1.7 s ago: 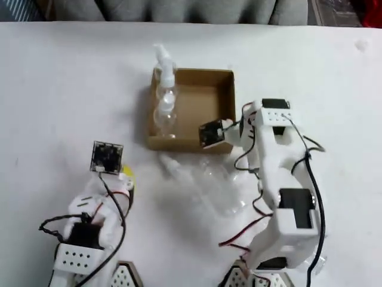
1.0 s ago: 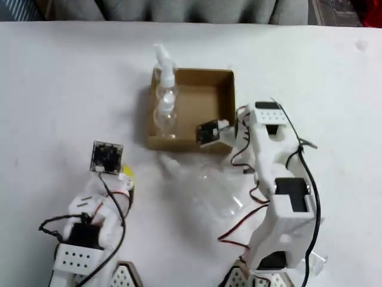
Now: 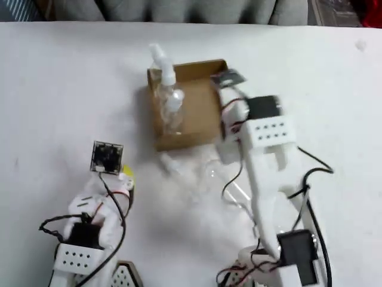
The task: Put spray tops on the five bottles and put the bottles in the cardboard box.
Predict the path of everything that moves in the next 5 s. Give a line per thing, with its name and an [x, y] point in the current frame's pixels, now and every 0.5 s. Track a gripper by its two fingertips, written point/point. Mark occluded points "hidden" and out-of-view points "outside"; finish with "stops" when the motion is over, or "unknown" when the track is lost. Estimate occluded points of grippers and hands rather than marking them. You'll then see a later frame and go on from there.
clear plastic bottle: [230, 187] [228, 188] [227, 189] [226, 189] [227, 188] [227, 188] [227, 188] [241, 187] [256, 184] stops
white spray top: [190, 187] hidden [175, 188] stops
left gripper: [119, 164]/[127, 165] [119, 164]/[127, 165] [119, 164]/[127, 165] [119, 164]/[127, 165] [119, 164]/[127, 165] [119, 164]/[127, 165] [119, 164]/[127, 165] [119, 164]/[127, 165] [122, 168]/[130, 170] [129, 171]/[138, 172] [135, 173]/[147, 174]
right gripper: [228, 152]/[251, 143] [183, 178]/[205, 163] [171, 187]/[192, 170] [209, 171]/[232, 158] [228, 189]/[249, 170] [220, 190]/[242, 171] [206, 184]/[230, 168] [223, 173]/[259, 163] [230, 166]/[269, 157] stops

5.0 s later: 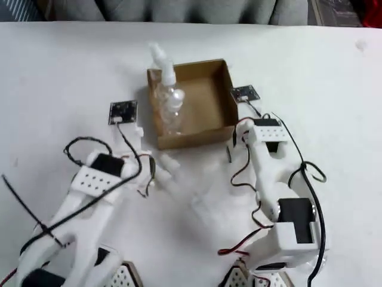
clear plastic bottle: [257, 183] [257, 183] [252, 179] [251, 178] [251, 178] [251, 178] [251, 178] [251, 178] [255, 172] [248, 164] [216, 164]
white spray top: [174, 187] [174, 187] [179, 183] [182, 183] [183, 183] [183, 183] [180, 186] [178, 188] [168, 183] [134, 164] [88, 136]
white spray top: [180, 173] [180, 173] [185, 170] [187, 169] [187, 169] [187, 169] [186, 169] [186, 169] [186, 169] [186, 169] hidden
left gripper: [135, 173]/[147, 174] [135, 168]/[157, 168] [141, 165]/[162, 162] [154, 165]/[174, 163] [159, 166]/[180, 162] [161, 168]/[184, 162] [161, 172]/[182, 170] [162, 176]/[179, 176] [154, 172]/[168, 171] [120, 155]/[134, 151] [74, 127]/[87, 119]
right gripper: [230, 163]/[269, 154] [230, 163]/[267, 155] [230, 164]/[259, 158] [230, 164]/[257, 158] [230, 164]/[257, 158] [230, 164]/[257, 158] [230, 164]/[257, 158] [230, 164]/[257, 158] [235, 158]/[262, 152] [229, 150]/[256, 143] [195, 154]/[220, 142]

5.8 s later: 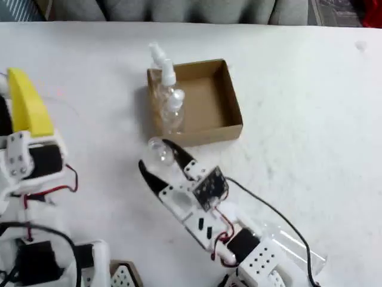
clear plastic bottle: [165, 166] [155, 178] [149, 187] [147, 192] [147, 192] [147, 192] [147, 192] [170, 168] [191, 144] [164, 137] [154, 150]
white spray top: [15, 91] [46, 86] [64, 103] [76, 130] [99, 143] [122, 157] [133, 173] [165, 146] [195, 114] [171, 103] [148, 115]
left gripper: [0, 84]/[10, 68] [31, 80]/[49, 65] [49, 95]/[69, 82] [61, 119]/[79, 109] [85, 132]/[105, 125] [109, 144]/[130, 141] [124, 150]/[168, 163] [113, 155]/[163, 172] [113, 161]/[127, 166] [152, 183]/[155, 187] [164, 184]/[174, 204]
right gripper: [140, 161]/[163, 139] [128, 178]/[148, 153] [121, 189]/[139, 163] [118, 195]/[136, 169] [118, 195]/[136, 169] [118, 195]/[136, 169] [118, 195]/[136, 169] [147, 160]/[175, 142] [171, 130]/[205, 117] [141, 124]/[177, 108] [124, 146]/[159, 124]

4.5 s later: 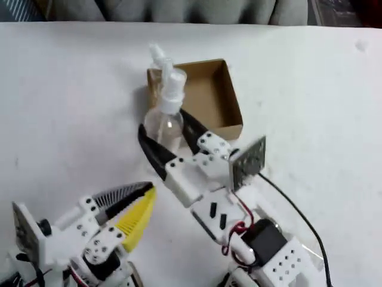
clear plastic bottle: [164, 137] [154, 150] [164, 157] [192, 129] [222, 105] [220, 83] [215, 75] [216, 75] [219, 77] stops
white spray top: [171, 103] [148, 115] [181, 132] [212, 105] [237, 78] [229, 59] [221, 51] [221, 52] [224, 56] stops
left gripper: [152, 183]/[155, 187] [164, 184]/[174, 204] [167, 184]/[172, 197] [156, 189]/[159, 193] [109, 160]/[115, 162] [116, 152]/[124, 154] [110, 149]/[118, 151] stops
right gripper: [141, 124]/[177, 108] [124, 146]/[159, 124] [143, 150]/[181, 132] [177, 112]/[217, 103] [207, 87]/[244, 83] [205, 69]/[237, 65] [201, 59]/[230, 56] [203, 60]/[231, 56] [206, 63]/[234, 60] stops

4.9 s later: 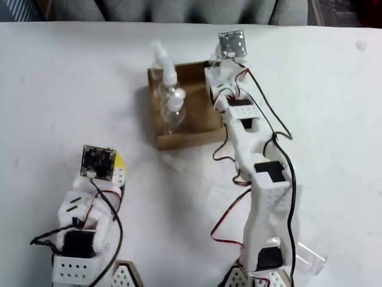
right gripper: [207, 62]/[233, 59] [206, 60]/[233, 59] [204, 72]/[235, 67] [204, 73]/[235, 67] [204, 72]/[235, 67] [203, 73]/[235, 67] [206, 85]/[237, 77] [243, 120]/[271, 112] [286, 176]/[309, 160] [296, 228]/[311, 204] [284, 251]/[292, 224]

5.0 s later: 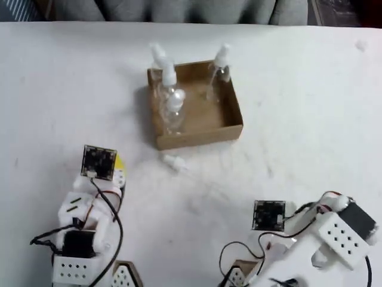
clear plastic bottle: [294, 248] [294, 248] [294, 248] [314, 246] [334, 244] [355, 242] hidden hidden hidden hidden hidden
left gripper: [109, 151]/[116, 152] [110, 152]/[117, 154] [110, 152]/[117, 154] [110, 153]/[117, 154] [110, 153]/[117, 155] [110, 153]/[117, 155] [110, 154]/[117, 156] [111, 154]/[118, 156] [112, 157]/[120, 159] [115, 161]/[122, 163] [116, 161]/[123, 163]
right gripper: [284, 251]/[292, 224] [276, 241]/[288, 214] [276, 234]/[288, 207] [286, 232]/[301, 207] [297, 229]/[313, 206] [307, 227]/[325, 206] outside outside outside outside outside

